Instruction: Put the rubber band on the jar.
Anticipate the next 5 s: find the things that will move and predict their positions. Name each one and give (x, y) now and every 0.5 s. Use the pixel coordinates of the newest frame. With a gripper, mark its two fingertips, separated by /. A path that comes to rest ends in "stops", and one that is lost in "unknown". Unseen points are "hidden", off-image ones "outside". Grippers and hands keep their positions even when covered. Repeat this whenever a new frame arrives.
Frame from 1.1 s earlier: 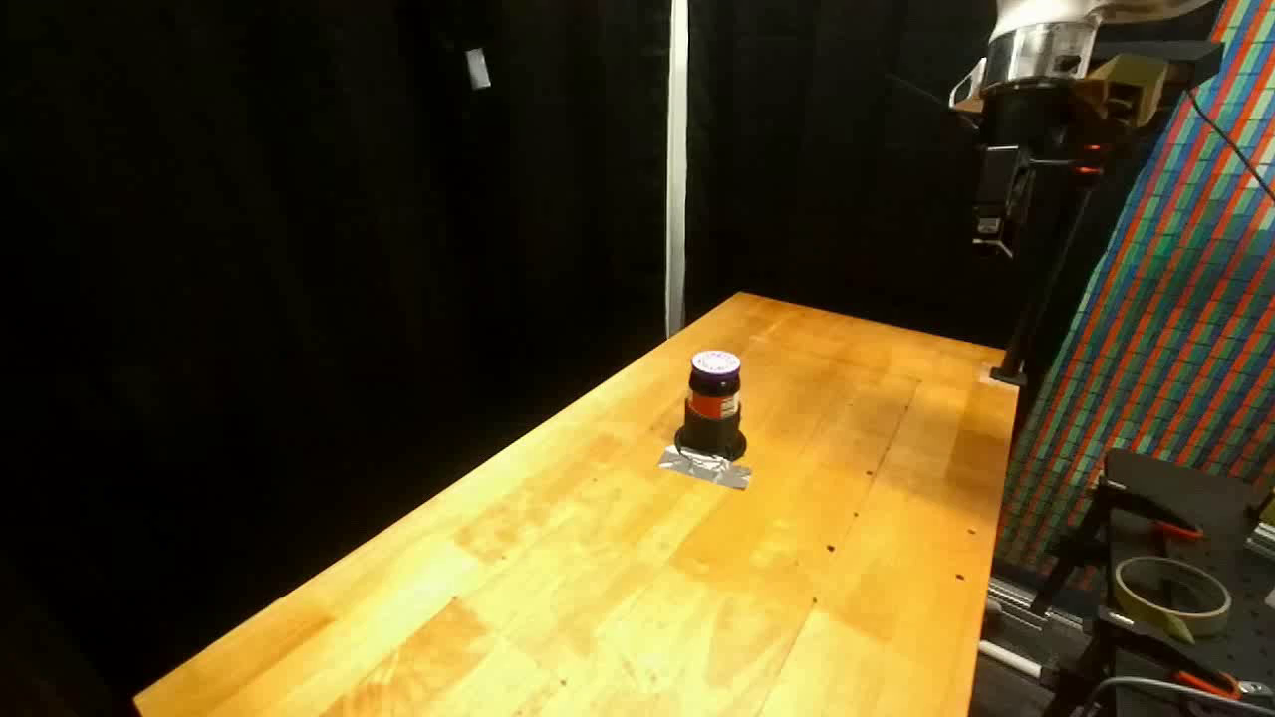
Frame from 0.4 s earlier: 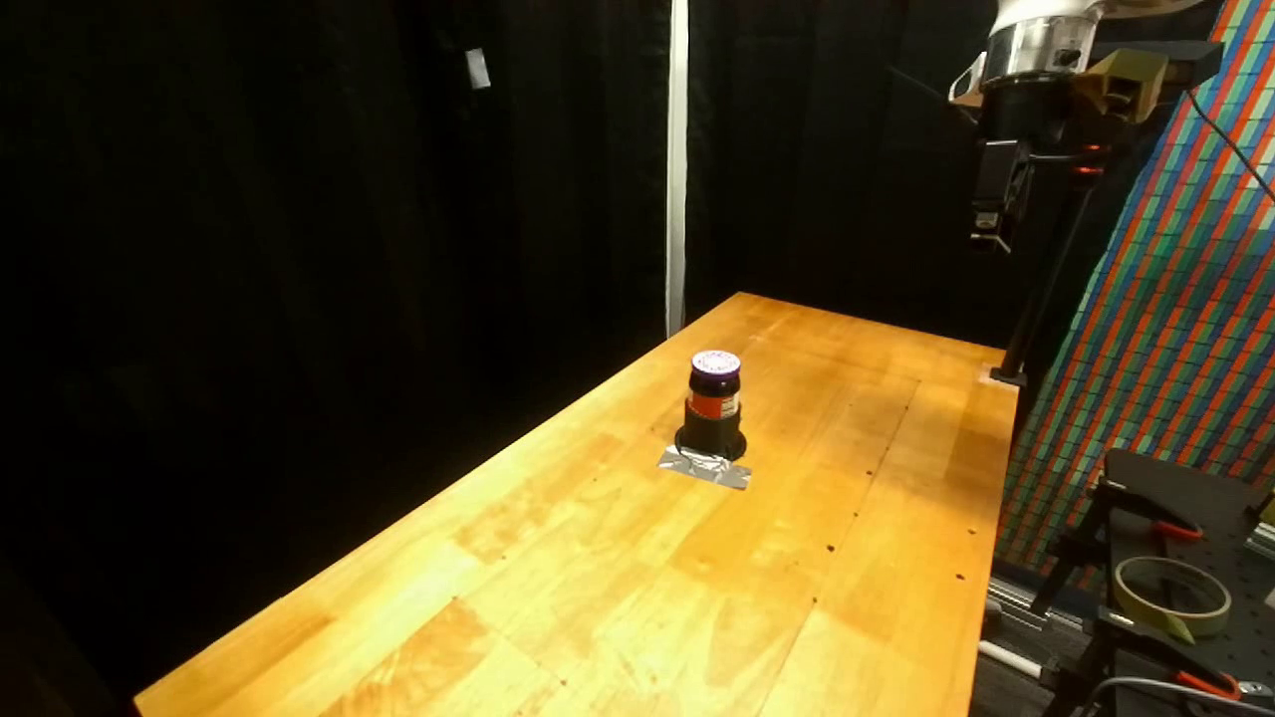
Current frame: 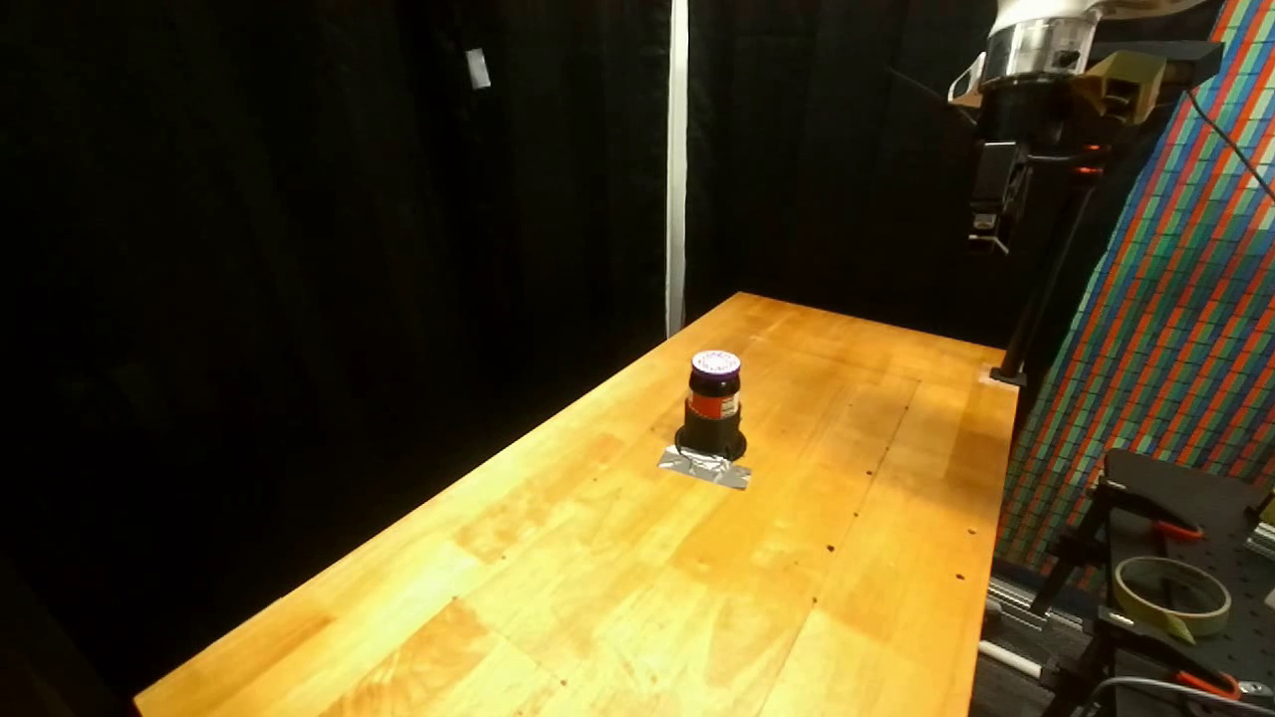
thin rubber band: (988, 241) (897, 204) (817, 232) (741, 275) (712, 322) (705, 350) (703, 363) (698, 364) (704, 366) (713, 370) (721, 378)
gripper: (995, 257)/(982, 254) (919, 208)/(890, 209) (823, 238)/(779, 254) (748, 272)/(708, 287) (731, 318)/(696, 336) (726, 347)/(695, 365) (724, 359)/(694, 377) (718, 359)/(690, 377) (724, 365)/(697, 383) (737, 369)/(709, 387) (760, 376)/(732, 394)

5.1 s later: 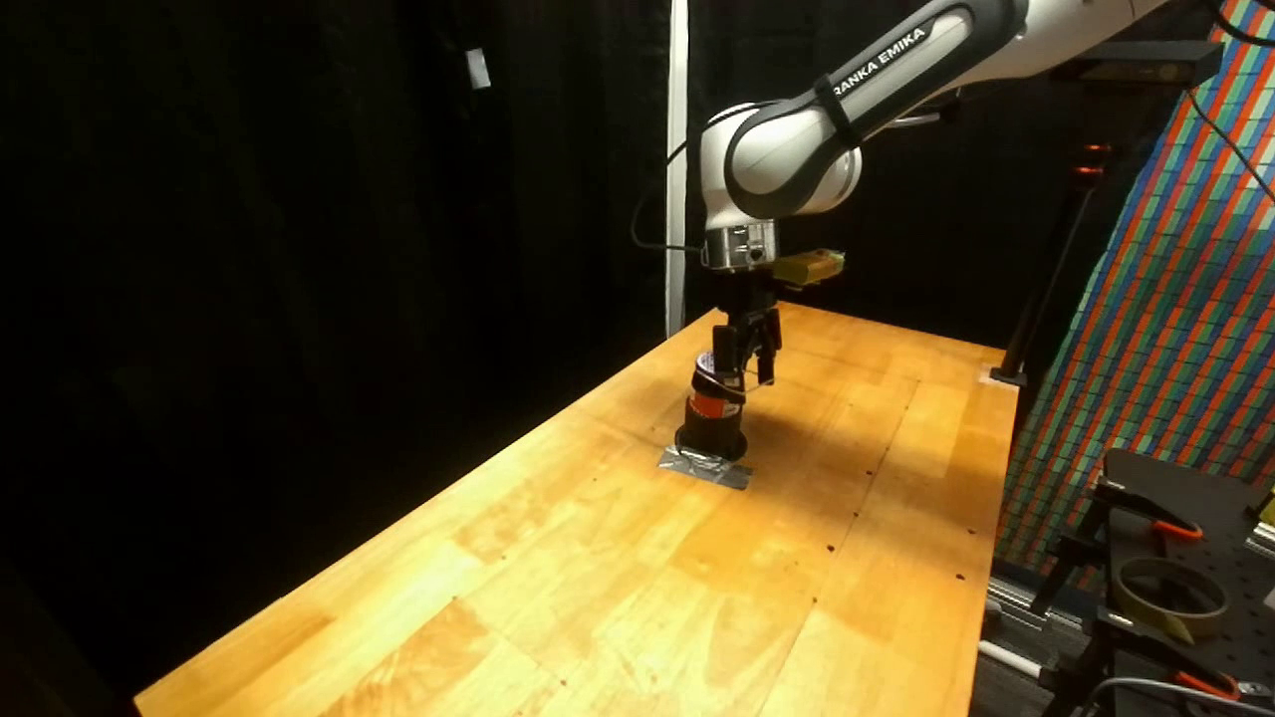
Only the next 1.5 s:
gripper: (767, 384)/(740, 403) (749, 393)/(736, 402) (767, 411)/(767, 411) (759, 391)/(759, 391)

